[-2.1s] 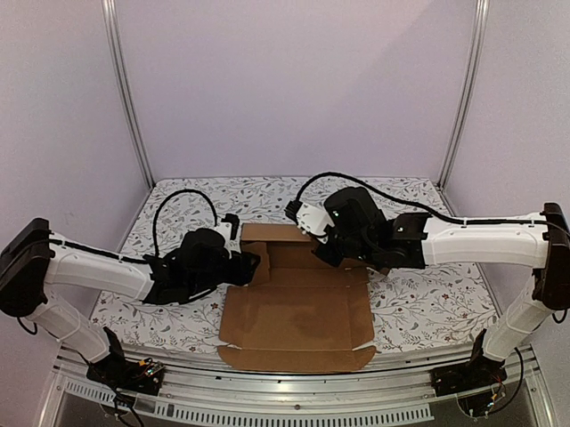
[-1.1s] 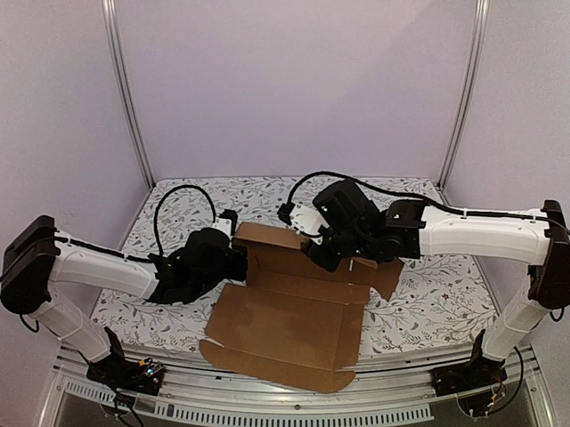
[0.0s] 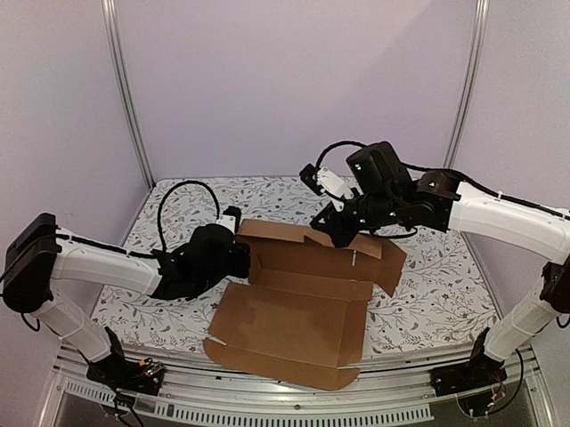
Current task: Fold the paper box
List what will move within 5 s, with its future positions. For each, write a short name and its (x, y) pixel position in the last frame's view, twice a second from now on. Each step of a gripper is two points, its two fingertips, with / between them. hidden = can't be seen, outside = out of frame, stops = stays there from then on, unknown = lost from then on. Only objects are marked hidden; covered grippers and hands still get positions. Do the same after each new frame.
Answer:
brown cardboard box: (298, 300) (296, 300) (296, 299) (296, 297) (294, 295) (289, 293) (281, 293) (281, 296) (285, 299) (300, 291) (311, 280)
robot's left gripper: (245, 247)/(246, 247) (245, 248)/(246, 248) (245, 247)/(246, 248) (244, 247)/(245, 248) (241, 246)/(242, 246) (232, 244)/(233, 244) (221, 244)/(222, 244) (221, 249)/(222, 249) (225, 249)/(226, 249) (229, 251)/(230, 251) (235, 245)/(236, 244)
robot's right gripper: (313, 224)/(313, 224) (307, 245)/(307, 245) (309, 243)/(309, 243) (310, 245)/(310, 245) (321, 239)/(321, 239) (346, 225)/(349, 223) (375, 221)/(376, 220) (356, 230)/(356, 230) (339, 236)/(339, 236) (327, 218)/(327, 217) (323, 196)/(323, 196)

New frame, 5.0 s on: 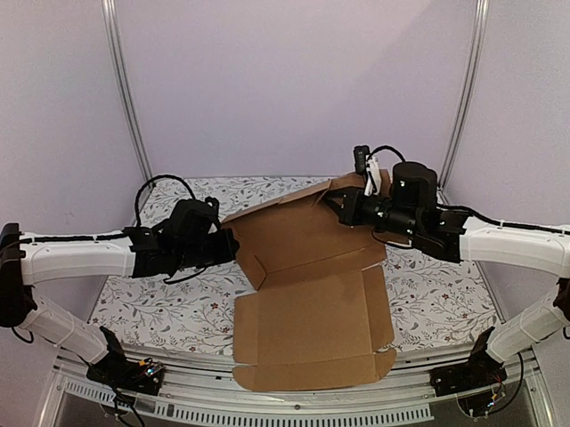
brown cardboard box: (312, 281) (301, 262) (294, 246) (293, 239) (290, 238) (291, 243) (293, 250) (290, 261) (286, 273) (282, 282) (274, 287)
robot's left gripper: (235, 245)/(237, 245) (220, 237)/(221, 237) (219, 235)/(219, 234) (224, 232)/(224, 232) (226, 232)/(227, 231) (226, 235)/(226, 234) (226, 236)/(227, 235) (222, 235)/(223, 234) (217, 237)/(217, 237) stops
robot's right gripper: (323, 196)/(323, 196) (337, 198)/(337, 198) (368, 213)/(368, 213) (360, 211)/(360, 211) (341, 202)/(341, 202) (329, 206)/(329, 206) (347, 212)/(347, 212) (386, 213)/(389, 209) (389, 196)/(393, 189) (358, 218)/(362, 208) (334, 225)/(339, 216)

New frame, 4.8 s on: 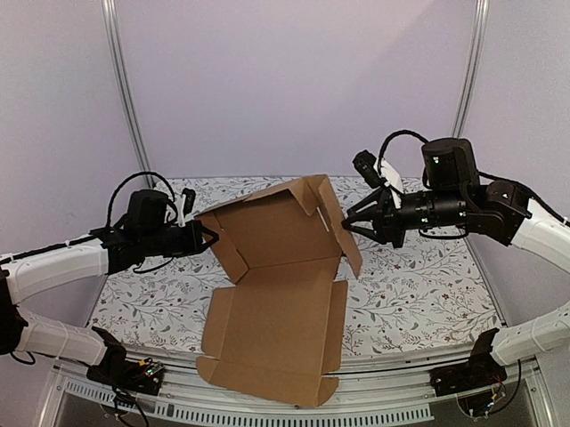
brown cardboard box: (277, 286) (269, 288) (266, 286) (273, 287) (278, 289) (282, 291) (284, 292) (285, 296) (285, 301) (285, 305) (282, 307)
robot's left gripper: (216, 238)/(217, 237) (213, 238)/(214, 238) (210, 239)/(211, 238) (212, 239)/(213, 239) (212, 238)/(214, 238) (218, 243)/(219, 243) (224, 243)/(225, 243) (220, 246)/(229, 246) (217, 262)/(231, 261) (221, 265)/(237, 264) (219, 265)/(237, 263)
robot's right gripper: (343, 225)/(347, 215) (318, 225)/(323, 217) (305, 228)/(313, 217) (303, 229)/(317, 217) (305, 223)/(322, 212) (314, 226)/(328, 219) (330, 227)/(330, 227) (328, 230)/(328, 230) (327, 237)/(327, 237) (328, 241)/(328, 241) (326, 243)/(327, 243)

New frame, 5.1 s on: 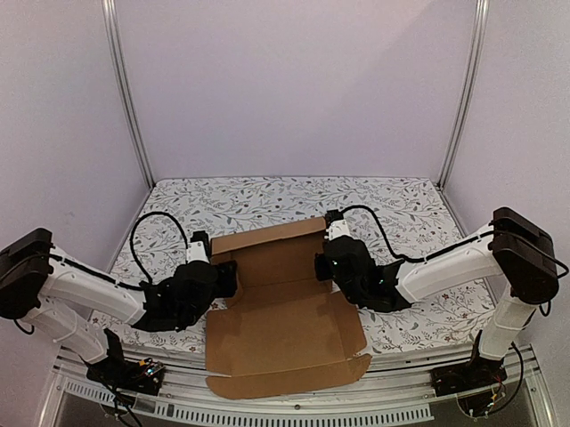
brown cardboard box: (281, 308) (282, 308) (284, 310) (287, 304) (295, 309) (300, 314) (303, 316) (303, 316) (299, 317) stops
robot's left gripper: (219, 265)/(235, 263) (221, 264)/(222, 264) (228, 255)/(230, 255) (238, 244)/(239, 244) (267, 239)/(268, 239) (282, 240)/(286, 242) (284, 239)/(291, 243) (278, 247)/(286, 253) (282, 247)/(284, 248) stops
robot's right gripper: (326, 243)/(326, 243) (325, 243)/(327, 243) (311, 256)/(338, 249) (325, 276)/(354, 254) (343, 235)/(371, 206) (316, 222)/(332, 210) (299, 215)/(299, 215) (287, 222)/(287, 222) (281, 221)/(281, 221) (276, 220)/(276, 220) (274, 224)/(274, 224)

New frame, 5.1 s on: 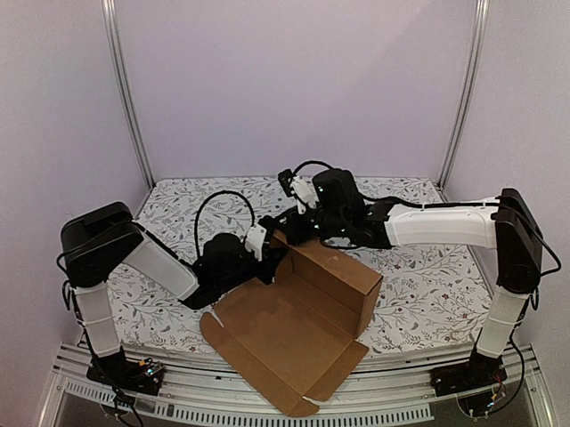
brown cardboard box: (297, 317) (296, 317) (296, 317) (295, 317) (296, 317) (298, 317) (290, 301) (293, 292) (297, 291) stops
robot's left gripper: (283, 248)/(287, 250) (283, 249)/(288, 253) (277, 248)/(285, 254) (281, 252)/(287, 256) (285, 250)/(286, 251) (283, 251)/(284, 251) (255, 244)/(256, 244) (243, 244)/(244, 244) (234, 254)/(235, 254) (224, 263)/(241, 261) (221, 260)/(252, 260)
robot's right gripper: (274, 224)/(274, 224) (275, 225)/(275, 225) (275, 226)/(275, 226) (277, 226)/(277, 226) (277, 226)/(277, 226) (282, 228)/(287, 225) (325, 228)/(346, 218) (348, 238)/(382, 225) (345, 241)/(378, 230) (339, 240)/(370, 231) (343, 248)/(373, 238)

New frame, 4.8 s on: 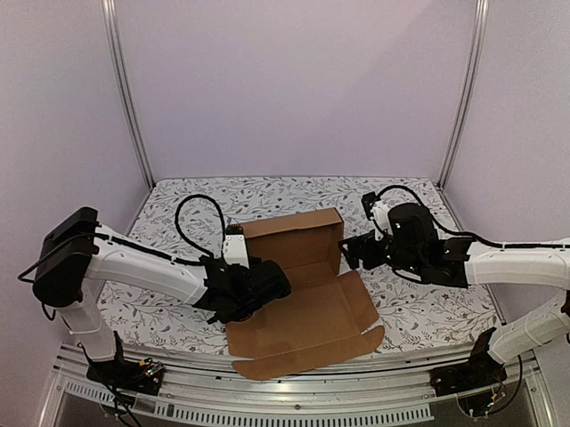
brown cardboard box: (299, 293) (299, 293) (299, 293) (299, 293) (301, 290) (295, 269) (294, 251) (300, 242) (312, 241) (324, 241) (333, 240)
robot's left gripper: (221, 260)/(249, 259) (215, 260)/(251, 265) (213, 249)/(249, 264) (194, 225)/(232, 240) (191, 228)/(228, 242) (179, 219)/(217, 232) (167, 212)/(205, 223) (155, 201)/(194, 210) (153, 198)/(190, 205) (157, 204)/(195, 212) (155, 209)/(192, 217)
robot's right gripper: (340, 243)/(370, 233) (354, 270)/(384, 261) (360, 306)/(383, 303) (362, 311)/(374, 311) (366, 308)/(367, 309) (366, 279)/(366, 279) (367, 227)/(368, 227) (377, 197)/(377, 197) (399, 170)/(399, 170) (384, 174)/(384, 174) (341, 182)/(341, 182)

